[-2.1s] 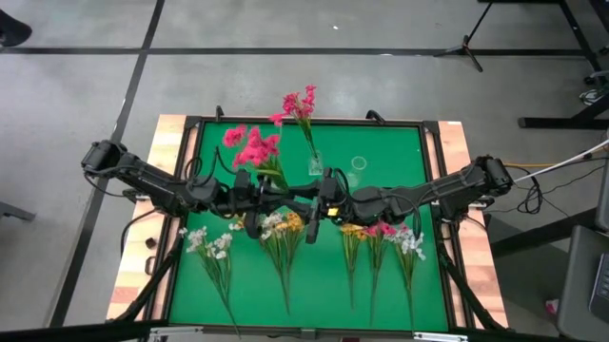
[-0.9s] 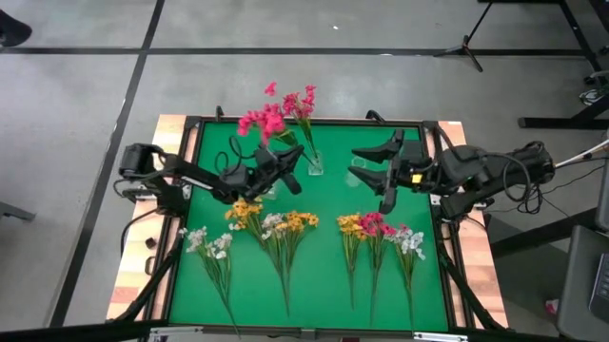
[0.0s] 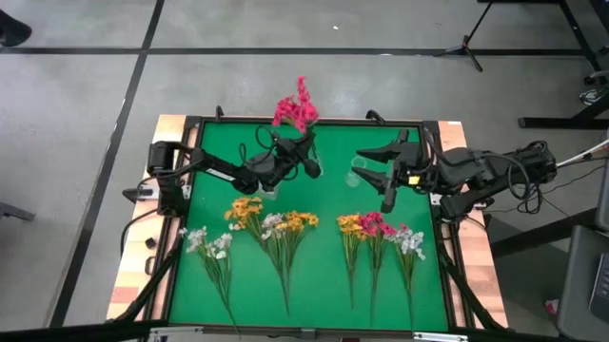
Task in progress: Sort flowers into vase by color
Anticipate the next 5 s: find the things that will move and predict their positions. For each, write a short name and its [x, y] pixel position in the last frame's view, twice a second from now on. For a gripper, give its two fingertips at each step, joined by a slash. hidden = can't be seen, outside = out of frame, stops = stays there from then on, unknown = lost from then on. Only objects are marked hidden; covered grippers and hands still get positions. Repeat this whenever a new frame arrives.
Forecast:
pink flower bunch: [296, 121] [299, 122] [303, 124] [305, 122] [307, 123] [308, 120] [311, 118] [313, 119] [311, 116] [315, 130] [313, 144]
robot's left gripper: [315, 135]/[315, 136] [318, 139]/[318, 139] [321, 146]/[321, 146] [319, 141]/[319, 141] [317, 142]/[317, 142] [317, 144]/[317, 144] [317, 142]/[319, 144] [315, 141]/[321, 146] [313, 142]/[322, 149] [309, 145]/[319, 153] [311, 149]/[321, 158]

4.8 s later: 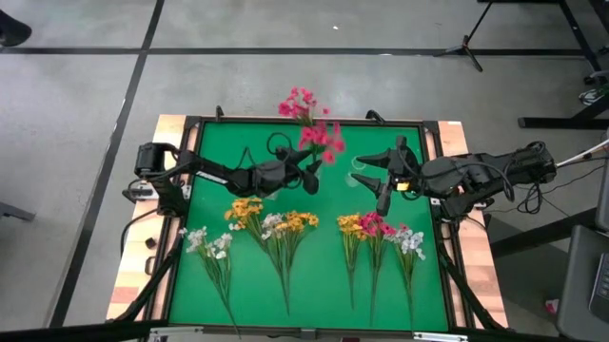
pink flower bunch: [320, 144] [303, 144] [296, 143] [294, 144] [299, 144] [299, 144] [301, 144] [306, 142] [304, 136] [302, 130] [300, 125]
robot's left gripper: [313, 152]/[322, 160] [307, 142]/[317, 150] [302, 137]/[312, 145] [302, 142]/[312, 151] [305, 140]/[315, 149] [305, 139]/[315, 148] [305, 140]/[315, 149] [305, 148]/[315, 158] [299, 151]/[309, 161] [295, 161]/[304, 171] [295, 169]/[304, 180]
robot's right gripper: [352, 174]/[357, 160] [353, 173]/[360, 159] [332, 172]/[338, 160] [318, 171]/[324, 159] [313, 174]/[317, 163] [308, 173]/[312, 163] [302, 162]/[308, 153] [303, 159]/[309, 151] [303, 159]/[309, 150] [304, 154]/[311, 147] [306, 149]/[314, 142]

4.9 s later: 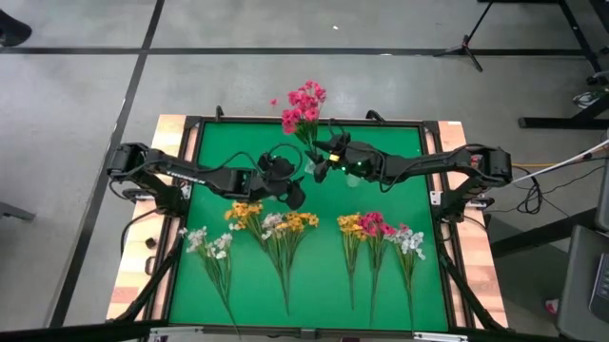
pink flower bunch: [376, 247] [376, 247] [376, 247] [376, 247] [376, 247] [376, 247] [376, 247] [376, 247] [375, 246] [362, 241] [372, 224]
orange flower bunch: [351, 245] [351, 245] [351, 245] [351, 245] [351, 245] [351, 245] [351, 245] [351, 245] [351, 245] [339, 246] [340, 246]
robot's left gripper: [295, 167]/[304, 178] [298, 180]/[307, 190] [298, 182]/[307, 191] [302, 186]/[311, 194] stops
robot's right gripper: [306, 150]/[313, 142] [331, 161]/[337, 152] [371, 210]/[378, 203] [376, 251]/[385, 246] [372, 270]/[382, 266] [370, 275]/[381, 272] [375, 270]/[386, 267] [370, 275]/[382, 273] [370, 272]/[379, 270] [371, 265]/[372, 264] [386, 250]/[386, 250]

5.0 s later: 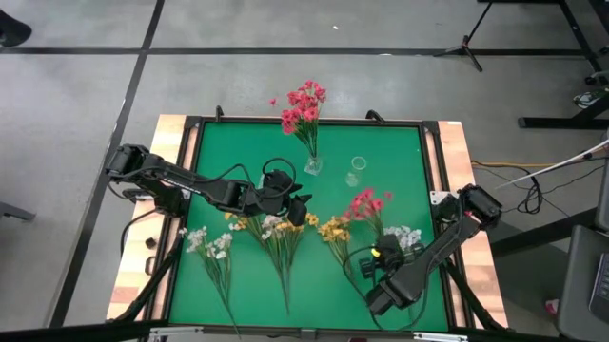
pink flower bunch: [372, 224] [358, 192] [361, 171] [369, 158] [348, 166] [326, 175] [314, 164] [305, 164] [300, 162] [293, 146] [286, 133]
robot's left gripper: [302, 187]/[311, 196] [317, 193]/[322, 206] [324, 192]/[327, 203] [330, 199]/[325, 213] [328, 210]/[321, 225] [327, 206]/[319, 223] [330, 195]/[325, 210] [330, 192]/[328, 205] [330, 193]/[329, 195] [329, 181]/[329, 181] [316, 152]/[316, 152]
robot's right gripper: [386, 250]/[386, 250] [366, 222]/[366, 222] [366, 193]/[366, 192] [372, 183]/[372, 183] [340, 200]/[340, 200] [333, 200]/[333, 200] [321, 191]/[321, 191] [318, 190]/[318, 190] [318, 191]/[318, 190] [319, 188]/[321, 180] [337, 177]/[339, 167]

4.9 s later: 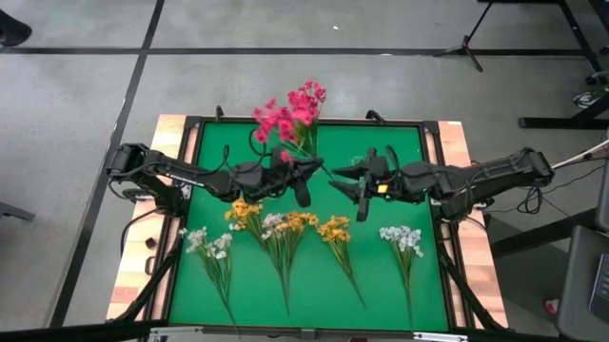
pink flower bunch: [285, 132] [292, 134] [298, 135] [304, 137] [303, 135] [307, 132] [310, 131] [315, 131] [323, 132] [333, 138] [336, 140]
robot's left gripper: [322, 159]/[322, 160] [315, 150]/[315, 150] [311, 139]/[311, 139] [313, 144]/[313, 144] [314, 146]/[314, 146] [314, 148]/[314, 148] [313, 150]/[313, 150] [312, 155]/[312, 155] [312, 159]/[316, 162] [310, 160]/[316, 166] [310, 161]/[317, 168]
robot's right gripper: [330, 181]/[332, 171] [354, 166]/[356, 157] [355, 170]/[357, 160] [355, 172]/[356, 162] [355, 172]/[356, 162] [355, 172]/[356, 162] [355, 172]/[356, 162] [355, 172]/[356, 162] [354, 180]/[355, 170] stops

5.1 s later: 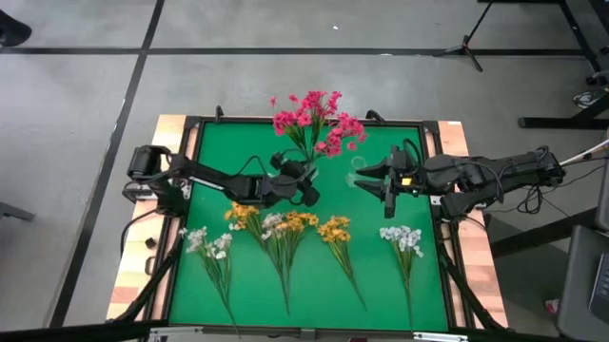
orange flower bunch: [340, 246] [340, 246] [340, 246] [340, 246] [340, 246] [340, 246] [340, 246] [340, 246] [342, 245] [337, 232] [350, 198]
robot's left gripper: [309, 163]/[316, 170] [305, 225]/[306, 235] [268, 246]/[268, 258] [259, 253]/[258, 266] [258, 249]/[258, 262] stops
robot's right gripper: [354, 182]/[356, 172] [356, 213]/[358, 203] [341, 246]/[346, 238] [347, 261]/[353, 254] [352, 275]/[358, 266] [348, 271]/[357, 261] [347, 271]/[356, 260] [340, 269]/[349, 258] [344, 267]/[351, 259] [347, 257]/[348, 256] [350, 217]/[351, 216]

